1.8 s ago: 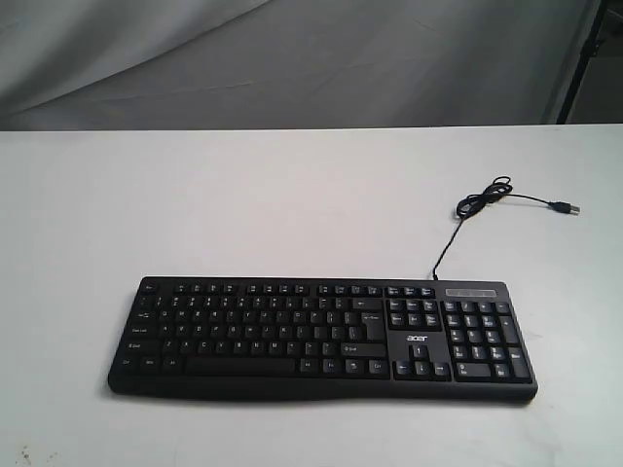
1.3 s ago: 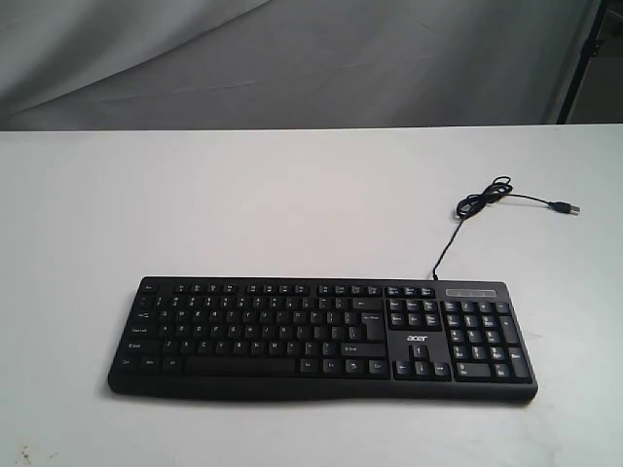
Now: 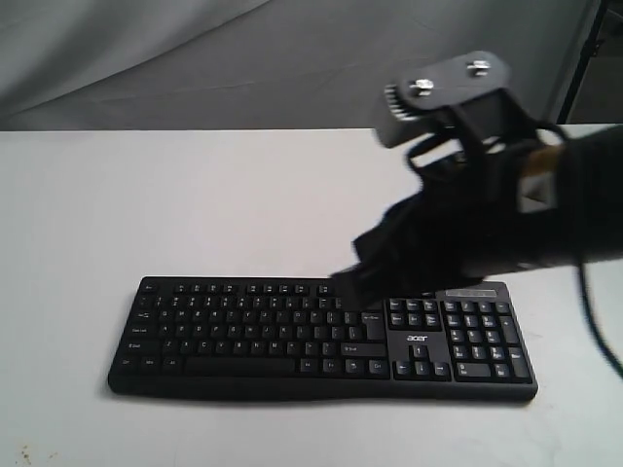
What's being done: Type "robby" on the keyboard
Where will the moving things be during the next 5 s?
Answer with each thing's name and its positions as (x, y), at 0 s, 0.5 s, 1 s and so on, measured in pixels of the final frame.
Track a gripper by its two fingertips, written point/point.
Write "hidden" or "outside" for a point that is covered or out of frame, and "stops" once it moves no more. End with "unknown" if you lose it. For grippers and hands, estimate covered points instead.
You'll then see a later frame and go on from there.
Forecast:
robot's right gripper: (373, 246)/(373, 246) (230, 265)/(230, 265) (211, 280)/(211, 280) (213, 298)/(213, 298) (203, 302)/(203, 302) (208, 313)/(208, 313) (222, 288)/(222, 288) (279, 285)/(279, 285) (294, 307)/(294, 307) stops

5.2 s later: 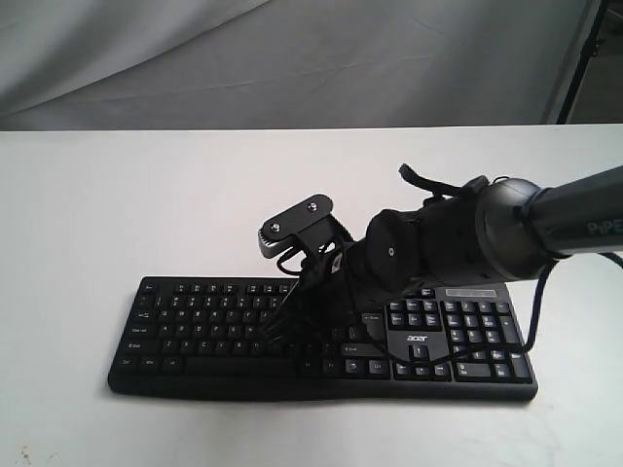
robot's right gripper: (296, 308)/(296, 308) (265, 301)/(265, 301) (232, 332)/(232, 332) (234, 336)/(234, 336) (234, 335)/(234, 335) (234, 331)/(234, 331) (251, 292)/(251, 292) (246, 297)/(246, 297) (239, 305)/(239, 305) (241, 304)/(241, 304) (243, 310)/(243, 310)

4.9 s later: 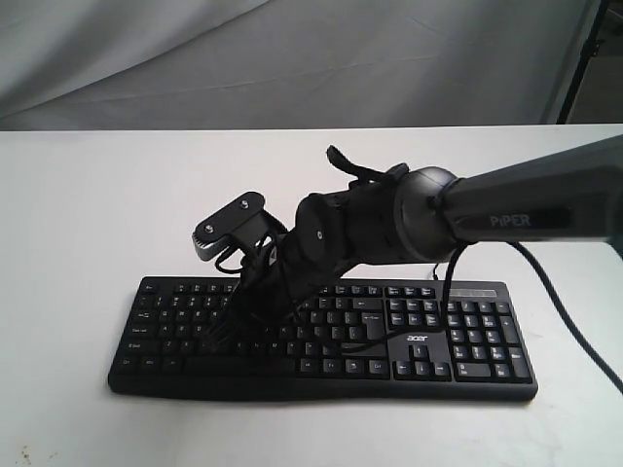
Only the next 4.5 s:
robot's right gripper: (243, 310)/(243, 310) (246, 263)/(246, 263) (366, 293)/(366, 293) (477, 272)/(477, 272) outside outside stops

